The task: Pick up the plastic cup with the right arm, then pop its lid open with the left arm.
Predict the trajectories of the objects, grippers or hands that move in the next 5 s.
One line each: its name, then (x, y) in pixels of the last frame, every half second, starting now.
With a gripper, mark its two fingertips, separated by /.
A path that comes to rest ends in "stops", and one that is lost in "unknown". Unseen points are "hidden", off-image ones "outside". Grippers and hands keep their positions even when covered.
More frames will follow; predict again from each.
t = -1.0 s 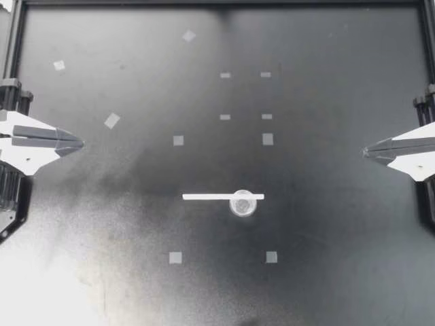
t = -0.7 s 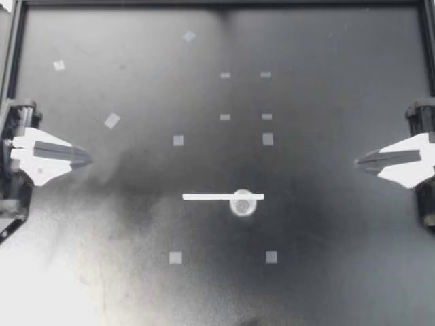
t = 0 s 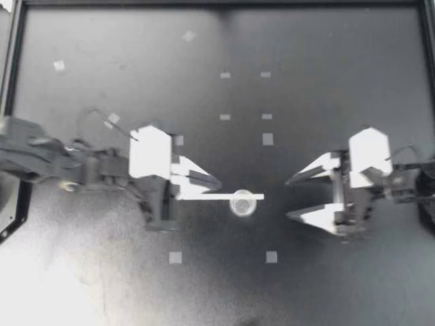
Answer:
clear plastic cup: (243, 204) (243, 204) (243, 204) (244, 203) (246, 203) (247, 203) (244, 206) (243, 208) (244, 209) (282, 194) (257, 204)
clear plastic lid: (243, 203) (243, 203) (243, 203) (244, 203) (245, 202) (245, 202) (239, 206) (238, 208) (239, 209) (281, 194) (256, 204)
robot's left gripper: (209, 180)/(209, 180) (218, 189)/(218, 189) (227, 198)/(227, 198) (228, 199)/(228, 199) (228, 201)/(228, 201) (228, 202)/(228, 202) (229, 202)/(229, 202) (229, 202)/(229, 202) (228, 203)/(228, 203) (212, 171)/(212, 171) (218, 186)/(223, 194)
robot's right gripper: (296, 218)/(295, 174) (264, 224)/(266, 184) (256, 222)/(259, 183) (255, 223)/(257, 184) (251, 223)/(254, 184) (250, 224)/(253, 185) (253, 226)/(254, 189) (251, 222)/(251, 196) (252, 216)/(252, 201) (288, 204)/(285, 185) (266, 213)/(262, 194)

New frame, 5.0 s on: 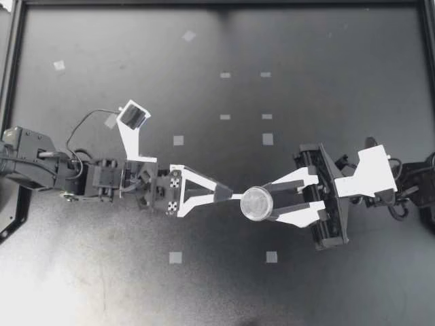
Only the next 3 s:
clear plastic cup: (257, 204) (248, 199) (247, 196) (247, 195) (248, 194) (262, 183) (264, 182)
clear plastic lid: (256, 204) (246, 199) (239, 213) (234, 232) hidden hidden hidden
robot's left gripper: (218, 186)/(223, 194) (221, 182)/(225, 186) (223, 189)/(226, 193) (224, 188)/(224, 193) (226, 186)/(220, 192) (218, 162)/(217, 204) (217, 160)/(216, 211)
robot's right gripper: (266, 213)/(262, 194) (256, 210)/(253, 191) (247, 201)/(245, 183) (244, 200)/(243, 185) (248, 202)/(247, 187) (260, 192)/(258, 177) (263, 193)/(261, 177)

